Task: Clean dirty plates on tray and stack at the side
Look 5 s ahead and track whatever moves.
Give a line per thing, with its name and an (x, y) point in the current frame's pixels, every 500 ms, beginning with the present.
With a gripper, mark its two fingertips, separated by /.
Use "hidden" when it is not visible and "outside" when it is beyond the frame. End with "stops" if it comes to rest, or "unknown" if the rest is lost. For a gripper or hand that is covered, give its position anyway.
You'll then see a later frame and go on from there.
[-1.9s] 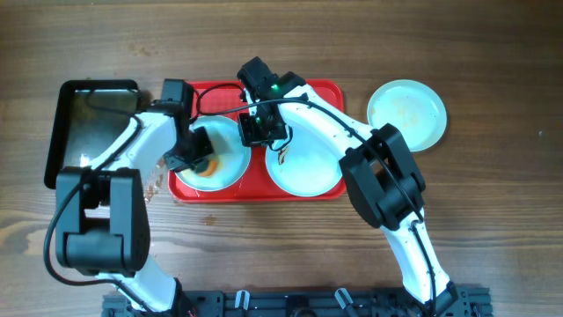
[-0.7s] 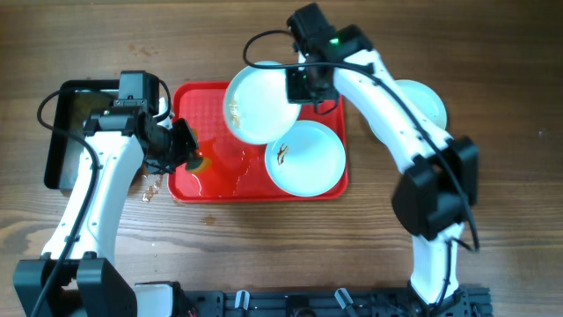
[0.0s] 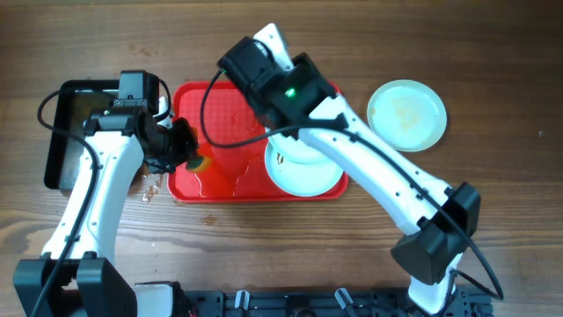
light blue plate with orange smear: (303, 123) (308, 122) (307, 122) (306, 122) (304, 125) (301, 129) (289, 130) (281, 127) (272, 122) (266, 127) (263, 135)
robot's right gripper: (300, 70)/(301, 70) (328, 84)/(361, 79) (340, 132)/(360, 140) (318, 150)/(337, 165) (320, 156)/(335, 172) (328, 159)/(328, 160) (322, 149)/(322, 149) (318, 131)/(318, 131) (317, 124)/(317, 124) (301, 118)/(301, 118) (298, 120)/(299, 120)

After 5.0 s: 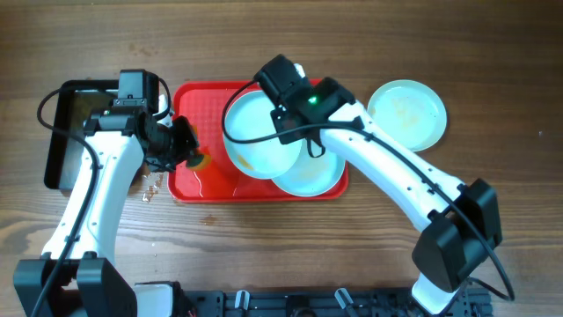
light blue plate with orange smear: (263, 135) (271, 130) (268, 106) (265, 82) (283, 73) (348, 68) (412, 103) (411, 116) stops
robot's right gripper: (298, 120)/(299, 120) (303, 112)/(303, 112) (288, 97)/(288, 97) (283, 62)/(283, 61) (294, 54)/(294, 54) (363, 64)/(364, 64) (472, 109)/(472, 109) (433, 111)/(454, 125) (329, 143)/(364, 158) (293, 162)/(330, 172) (288, 167)/(330, 175)

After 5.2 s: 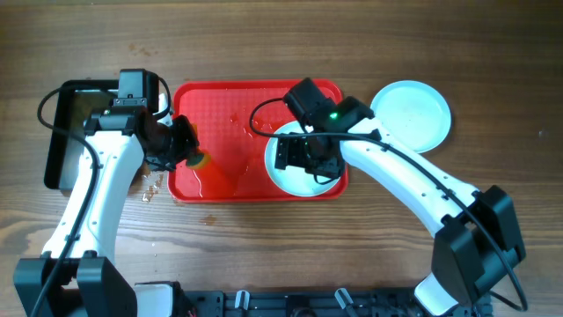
light blue plate with brown sauce streak: (304, 158) (304, 158) (304, 158) (302, 157) (285, 153) (261, 152) (254, 154) (251, 150) (246, 150) (244, 152) (243, 155)
green and orange sponge: (195, 149) (195, 149) (195, 149) (195, 149) (195, 148) (206, 148) (232, 154) (243, 153) (243, 150) (232, 145) (214, 137)
robot's left gripper: (193, 149)/(193, 149) (193, 149)/(193, 149) (193, 149)/(193, 149) (193, 149)/(193, 149) (193, 150)/(193, 150) (211, 142)/(211, 142) (241, 156)/(241, 156) (245, 154)/(246, 154) (245, 148)/(246, 148) (231, 152)/(231, 152) (200, 131)/(200, 131)
robot's right gripper: (281, 165)/(314, 170) (311, 166)/(340, 177) (320, 170)/(341, 181) (316, 173)/(336, 184) (310, 172)/(326, 180) (293, 161)/(293, 161) (289, 160)/(289, 160) (284, 164)/(284, 164) (280, 167)/(280, 167) (279, 168)/(280, 168) (280, 173)/(280, 173)

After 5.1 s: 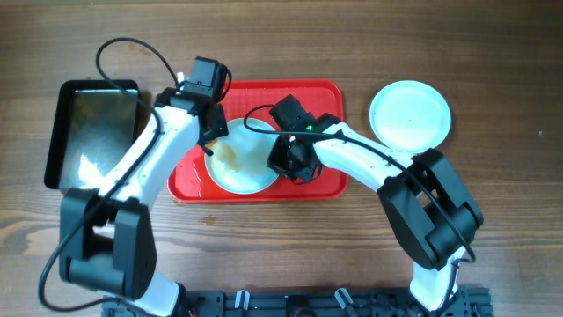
light blue plate with brown sauce streak: (243, 156) (243, 156) (248, 151) (286, 111) (323, 95) (355, 91) (387, 88) (404, 95) (408, 112) (409, 116) (409, 116)
green and orange sponge: (211, 137) (219, 159) (205, 150) (201, 150) (202, 150) (203, 149) (204, 149) (201, 141) (195, 127) (150, 126) (112, 143)
robot's left gripper: (204, 128)/(204, 128) (240, 167)/(240, 167) (193, 140)/(193, 140) (195, 148)/(195, 148) (196, 147)/(196, 147) (198, 147)/(198, 147) (198, 147)/(198, 147) (199, 145)/(199, 145) (200, 135)/(200, 135) (116, 119)/(116, 119) (89, 153)/(105, 130)
robot's right gripper: (280, 173)/(280, 173) (280, 173)/(280, 173) (282, 171)/(283, 171) (331, 107)/(331, 107) (346, 78)/(346, 78) (346, 73)/(346, 73) (397, 97)/(398, 97) (459, 124)/(460, 124) (389, 119)/(424, 141) (262, 157)/(300, 155) (236, 185)/(277, 180)

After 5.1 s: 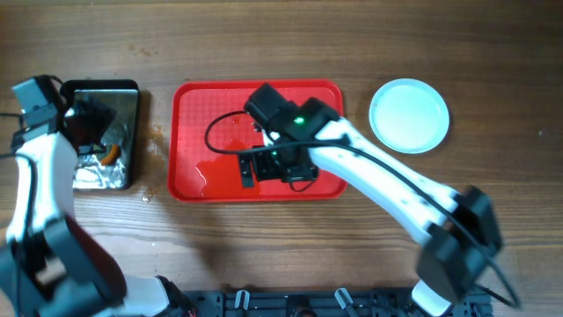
robot's left gripper: (92, 135)/(109, 108) (112, 118)/(131, 85) (112, 118)/(131, 85) (112, 118)/(131, 85) (112, 118)/(131, 85) (112, 118)/(131, 85) (112, 118)/(131, 85) (112, 118)/(131, 85) (104, 124)/(125, 90) (145, 174)/(182, 156) (149, 179)/(193, 175)
robot's right gripper: (245, 182)/(288, 178) (286, 194)/(336, 184) (294, 165)/(343, 156) (361, 132)/(403, 129) (395, 164)/(436, 157) (406, 160)/(448, 160) (406, 162)/(456, 159) stops

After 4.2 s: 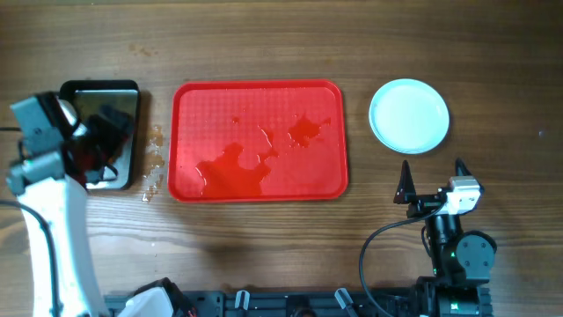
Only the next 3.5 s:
robot's left gripper: (105, 155)/(130, 119) (141, 177)/(181, 162) (154, 172)/(198, 174) (150, 168)/(195, 170) (135, 172)/(181, 167) stops

